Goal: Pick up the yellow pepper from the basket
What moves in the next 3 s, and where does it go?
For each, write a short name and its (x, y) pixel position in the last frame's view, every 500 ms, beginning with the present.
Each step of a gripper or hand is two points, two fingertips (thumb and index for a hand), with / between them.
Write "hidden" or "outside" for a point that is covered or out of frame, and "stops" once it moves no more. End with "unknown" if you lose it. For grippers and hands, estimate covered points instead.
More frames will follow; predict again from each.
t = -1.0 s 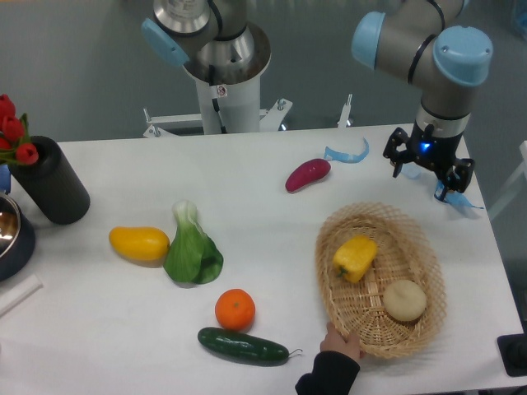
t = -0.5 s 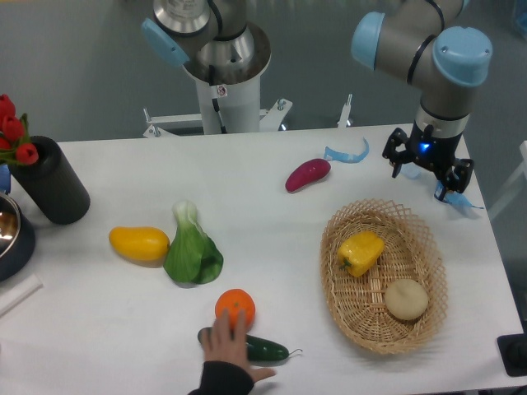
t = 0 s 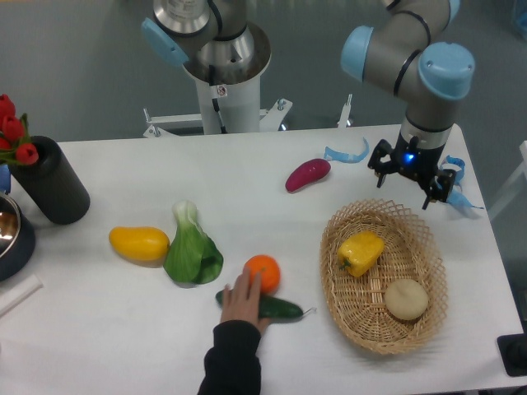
yellow bell pepper: (361, 253) (361, 253) (361, 253) (359, 253) (353, 253) (372, 243) (423, 222)
orange: (262, 274) (268, 272) (273, 270) stops
green bok choy: (192, 248) (204, 248) (215, 248) (221, 249) stops
yellow mango: (139, 244) (151, 238) (162, 233) (162, 223) (166, 225) (188, 307) (215, 312)
human hand: (271, 320)/(259, 272) (244, 294)/(228, 255) (217, 267)/(197, 237) (187, 253)/(167, 213) (181, 235)/(163, 212) (203, 314)/(172, 300) outside
gripper: (423, 205)/(382, 184) (410, 241)/(369, 220) (391, 250)/(353, 225) (379, 257)/(344, 231) (368, 260)/(346, 244) (381, 244)/(370, 237) (429, 225)/(415, 218)

